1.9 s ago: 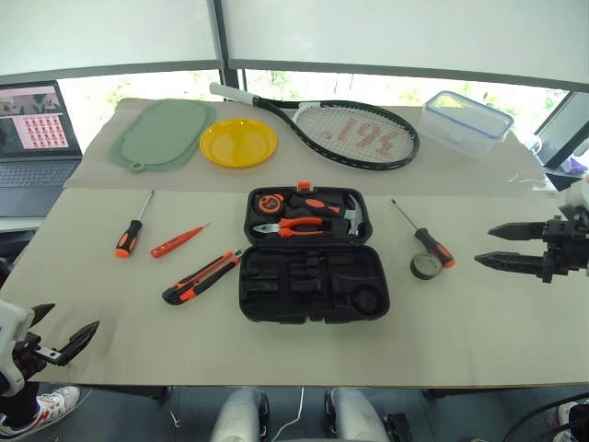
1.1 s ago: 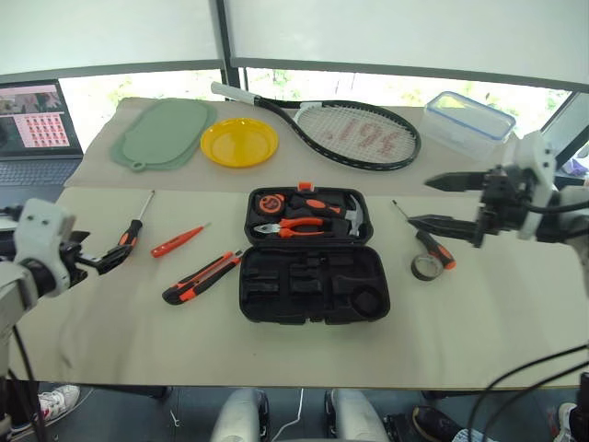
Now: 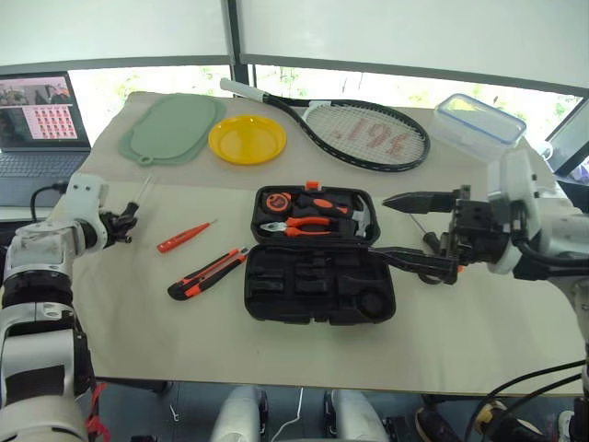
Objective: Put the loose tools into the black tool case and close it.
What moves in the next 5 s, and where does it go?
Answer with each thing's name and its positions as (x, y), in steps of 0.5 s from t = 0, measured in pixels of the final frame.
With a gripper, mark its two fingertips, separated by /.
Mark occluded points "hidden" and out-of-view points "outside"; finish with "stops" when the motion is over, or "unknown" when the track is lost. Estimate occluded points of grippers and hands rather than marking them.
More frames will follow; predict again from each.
black and orange screwdriver: (130, 212) (274, 218) (296, 247) (301, 251) (302, 250) (303, 250) (302, 250) (301, 250) (298, 250) stops
roll of black tape: (433, 270) (433, 270) (436, 270) (436, 270) (436, 270) (436, 270) (436, 270) (434, 269) (428, 267) (421, 264) (418, 262)
left gripper: (128, 215)/(137, 220) (263, 214)/(267, 227) (281, 240)/(281, 252) (286, 241)/(286, 268) (290, 245)/(290, 260) (295, 245)/(295, 252) (298, 231)/(300, 243) (295, 208)/(299, 234) (297, 202)/(304, 239) (300, 197)/(310, 244) (297, 202)/(305, 248)
right gripper: (382, 203)/(368, 250) (422, 236)/(410, 274) (429, 238)/(412, 277) (430, 241)/(409, 277) (425, 241)/(404, 279) (422, 244)/(400, 281) (451, 248)/(423, 278) (499, 264)/(465, 281) (481, 259)/(450, 276) (463, 254)/(436, 271) (459, 254)/(443, 263)

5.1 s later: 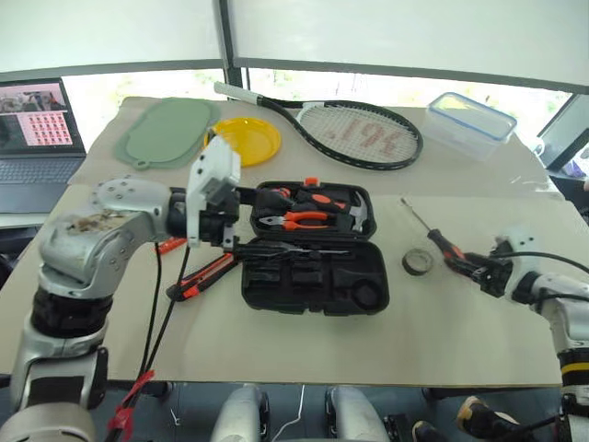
black and orange screwdriver: (438, 239) (344, 251) (335, 262) (335, 262) (336, 262) (332, 263) (332, 263) (332, 263) (335, 263) stops
left gripper: (295, 203)/(303, 249) (259, 258)/(260, 308) (258, 253)/(260, 302) (258, 246)/(261, 296) (260, 244)/(263, 294) (259, 240)/(263, 288) (242, 235)/(252, 279) (97, 281)/(130, 303) (147, 228)/(169, 255) (173, 224)/(187, 250) (179, 230)/(185, 240)
right gripper: (459, 254)/(445, 262) (370, 250)/(366, 266) (361, 255)/(360, 275) (359, 250)/(360, 273) (326, 239)/(322, 251) (322, 257)/(321, 262) (317, 238)/(315, 244) (373, 211)/(362, 252) (373, 224)/(362, 267) (372, 246)/(357, 292) (372, 246)/(356, 293)

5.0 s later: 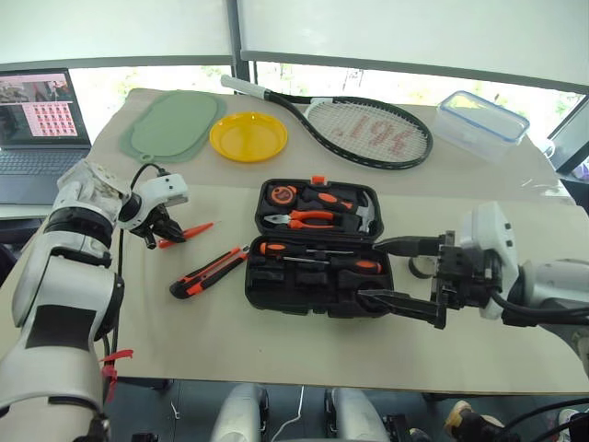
orange voltage tester pen: (187, 235) (227, 247) (268, 260) (295, 268) (295, 267) (295, 267) (295, 267) (295, 268) stops
left gripper: (179, 230)/(185, 240) (219, 241)/(223, 252) (259, 252)/(260, 264) (287, 259)/(285, 274) (287, 251)/(282, 279) (290, 245)/(288, 264) (298, 256)/(296, 261) (298, 262)/(295, 266) (290, 263)/(288, 268) (213, 268)/(223, 283) (118, 273)/(143, 301)
right gripper: (372, 246)/(356, 293) (374, 248)/(357, 292) (377, 249)/(358, 291) (379, 250)/(359, 289) (378, 250)/(357, 291) (380, 253)/(359, 292) (383, 248)/(363, 287) (385, 248)/(364, 285) (385, 248)/(364, 284) (370, 245)/(356, 286) (350, 242)/(344, 289)

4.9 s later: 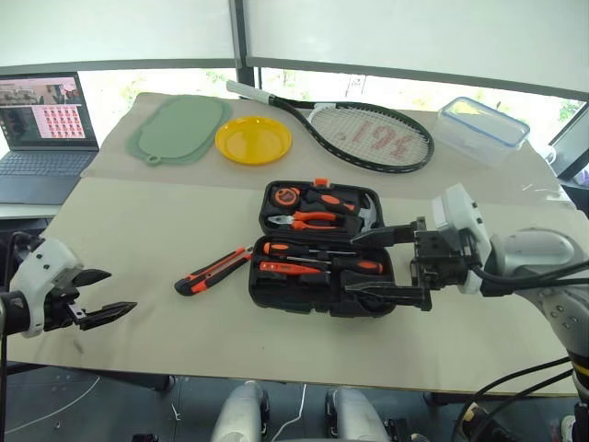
orange and black utility knife: (211, 273) (211, 270) (212, 268) (216, 233) (270, 248) (301, 286) (300, 292) stops
left gripper: (111, 274)/(137, 303) (146, 270)/(164, 294) (181, 265)/(192, 286) (204, 232)/(213, 251) (250, 244)/(254, 264) (278, 280)/(277, 300) (278, 286)/(277, 300) (291, 284)/(289, 290) (292, 286)/(290, 291) (293, 276)/(290, 281) (276, 239)/(278, 274)
right gripper: (350, 241)/(344, 288) (350, 245)/(343, 293) (351, 250)/(341, 297) (354, 250)/(342, 297) (367, 253)/(353, 296) (378, 254)/(360, 293) (380, 251)/(360, 290) (379, 251)/(360, 290) (379, 254)/(360, 292) (395, 262)/(372, 296) (491, 287)/(465, 314)

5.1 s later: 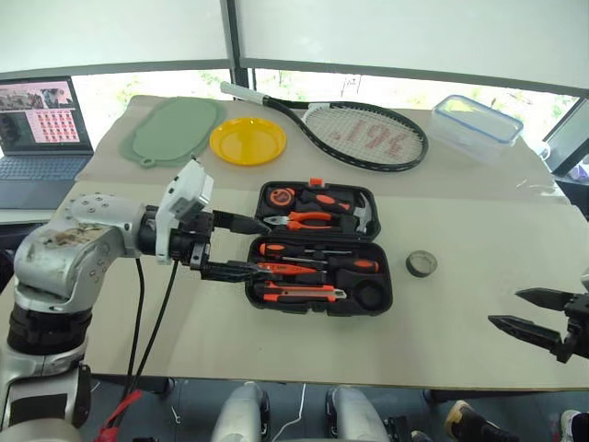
black and orange screwdriver: (300, 250) (300, 250) (300, 250) (300, 250) (300, 250) (301, 252) (299, 252) (299, 252) (298, 274) (294, 295) (294, 295)
black and orange screwdriver: (340, 263) (340, 263) (340, 263) (340, 263) (340, 263) (341, 266) (340, 266) (340, 266) (343, 285) (341, 308) (341, 308)
orange voltage tester pen: (291, 269) (291, 269) (291, 269) (291, 269) (291, 269) (291, 271) (289, 271) (289, 271) (290, 296) (283, 319) (283, 319)
orange and black utility knife: (300, 294) (300, 294) (300, 294) (300, 294) (300, 294) (302, 296) (300, 296) (300, 296) (305, 322) (299, 348) (299, 348)
roll of black tape: (421, 263) (420, 265) (419, 267) (407, 274) (390, 285) (373, 299) (371, 298) (371, 298) (380, 318) (379, 344) (379, 344)
black tool case: (318, 250) (318, 250) (318, 250) (318, 250) (318, 250) (321, 253) (319, 252) (319, 252) (322, 272) (318, 294) (318, 294)
left gripper: (271, 230)/(274, 274) (276, 228)/(283, 275) (279, 223)/(287, 271) (283, 224)/(288, 274) (286, 227)/(285, 278) (289, 230)/(283, 282) (255, 228)/(263, 269) (243, 264)/(241, 267) (247, 293)/(245, 296) (238, 314)/(237, 320) (220, 244)/(241, 259)
right gripper: (514, 293)/(488, 318) (471, 278)/(452, 296) (421, 269)/(411, 278) (401, 274)/(393, 282) (385, 285)/(377, 296) (366, 295)/(366, 312) (408, 246)/(396, 267) (391, 269)/(391, 274) (395, 282)/(396, 287) (393, 303)/(394, 309) (403, 237)/(387, 253)

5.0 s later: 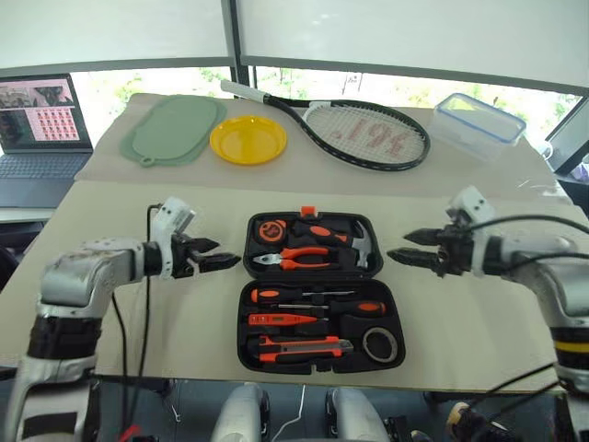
black and orange screwdriver: (294, 295) (294, 295) (295, 285) (298, 272) hidden hidden hidden hidden hidden hidden hidden
black and orange screwdriver: (341, 308) (341, 308) (342, 297) (343, 282) hidden hidden hidden hidden hidden hidden hidden
orange voltage tester pen: (283, 319) (283, 319) (286, 309) (291, 294) hidden hidden hidden hidden hidden hidden hidden
orange and black utility knife: (299, 348) (299, 348) (302, 337) (306, 320) hidden hidden hidden hidden hidden hidden hidden
roll of black tape: (379, 344) (379, 344) (380, 333) (381, 315) hidden hidden hidden hidden hidden hidden hidden
black tool case: (318, 294) (318, 293) (319, 278) (322, 263) (320, 276) (319, 289) (316, 294) (321, 291) stops
left gripper: (220, 244)/(241, 259) (240, 246)/(252, 253) (248, 239)/(250, 244) (242, 227)/(244, 233) (221, 231)/(227, 239) (201, 234)/(210, 245) (243, 242)/(245, 248) (252, 276)/(251, 280) (286, 277)/(284, 281) (304, 273)/(301, 276) (307, 272)/(305, 275)
right gripper: (403, 237)/(387, 253) (384, 241)/(372, 251) (379, 239)/(373, 245) (386, 242)/(382, 248) (394, 284)/(391, 296) (402, 325)/(400, 344) (379, 341)/(378, 349) (373, 309)/(373, 313) (377, 327)/(376, 330) (366, 324)/(366, 329) (360, 316)/(360, 320)

